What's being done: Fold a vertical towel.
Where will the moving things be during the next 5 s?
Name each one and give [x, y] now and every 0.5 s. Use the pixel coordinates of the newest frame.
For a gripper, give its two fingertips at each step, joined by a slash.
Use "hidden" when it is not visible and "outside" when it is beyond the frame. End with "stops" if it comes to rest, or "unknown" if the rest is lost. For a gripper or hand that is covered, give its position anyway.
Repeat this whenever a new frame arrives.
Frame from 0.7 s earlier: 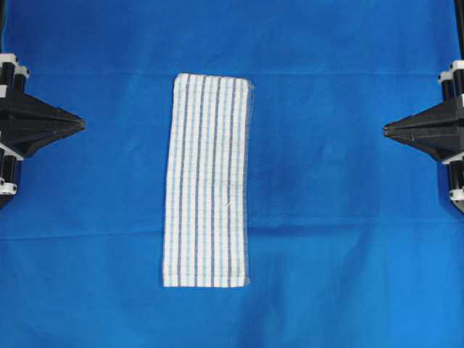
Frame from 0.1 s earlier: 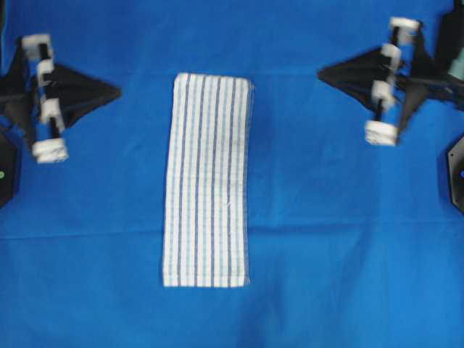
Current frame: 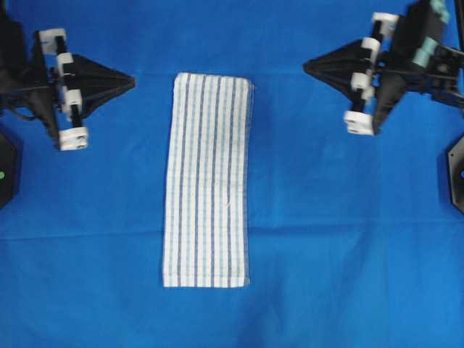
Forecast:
white towel with blue stripes: [208, 181] [208, 181] [208, 181] [208, 181] [210, 179] [215, 163] [220, 133] [220, 131] [220, 144] [221, 157] [221, 162]
robot's left gripper: [131, 82]/[133, 89] [163, 57]/[178, 97] [179, 64]/[195, 98] [182, 67]/[195, 94] [190, 83]/[193, 88] [196, 69]/[199, 75] [195, 25]/[199, 30] [192, 15]/[196, 21] [188, 44]/[191, 51] [186, 132]/[186, 140] [188, 174]/[187, 181]
robot's right gripper: [305, 80]/[310, 65] [259, 87]/[275, 49] [247, 98]/[262, 64] [247, 95]/[257, 70] [249, 92]/[255, 78] [266, 78]/[272, 63] [266, 42]/[274, 27] [264, 28]/[272, 12] [266, 36]/[273, 18] [269, 136]/[271, 117] [265, 174]/[266, 156]

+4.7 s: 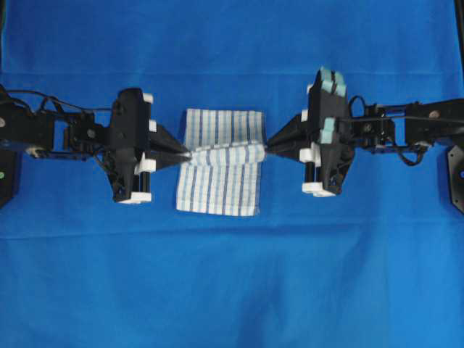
robot's left gripper: [186, 154]/[186, 162] [187, 180]/[187, 187] [187, 178]/[186, 192] [186, 174]/[184, 204] [173, 169]/[168, 204] [101, 133]/[94, 174] [55, 126]/[49, 164] stops
robot's right gripper: [270, 158]/[271, 139] [262, 179]/[263, 162] [259, 186]/[260, 169] [256, 212]/[256, 170] [270, 208]/[267, 157] [344, 169]/[340, 110] [408, 163]/[404, 108] [402, 162]/[401, 112] stops

